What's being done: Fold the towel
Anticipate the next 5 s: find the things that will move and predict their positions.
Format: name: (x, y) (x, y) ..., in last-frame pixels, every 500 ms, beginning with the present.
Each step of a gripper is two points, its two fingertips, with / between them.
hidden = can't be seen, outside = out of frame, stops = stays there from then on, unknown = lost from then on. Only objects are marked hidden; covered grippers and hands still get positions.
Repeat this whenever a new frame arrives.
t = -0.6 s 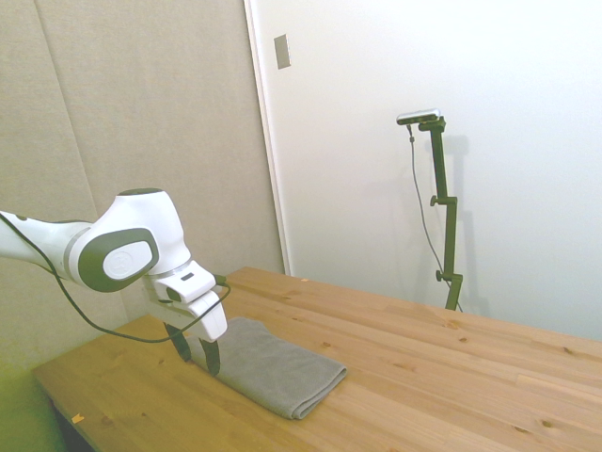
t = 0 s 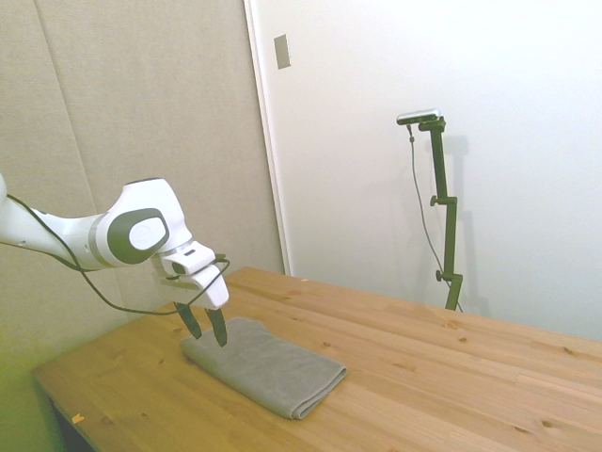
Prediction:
gray towel: (262, 365) (262, 365) (262, 365) (262, 365) (264, 365) (264, 365) (264, 365) (262, 365) (260, 359) (269, 348) (281, 358)
gripper: (223, 342)/(200, 335) (209, 322)/(194, 329) (196, 314)/(186, 328) (205, 318)/(195, 333) (222, 327)/(212, 341) (225, 330)/(214, 342) (220, 334)/(210, 341) (211, 338)/(207, 340) (211, 312)/(210, 312) (233, 290)/(233, 290) (274, 309)/(274, 309)

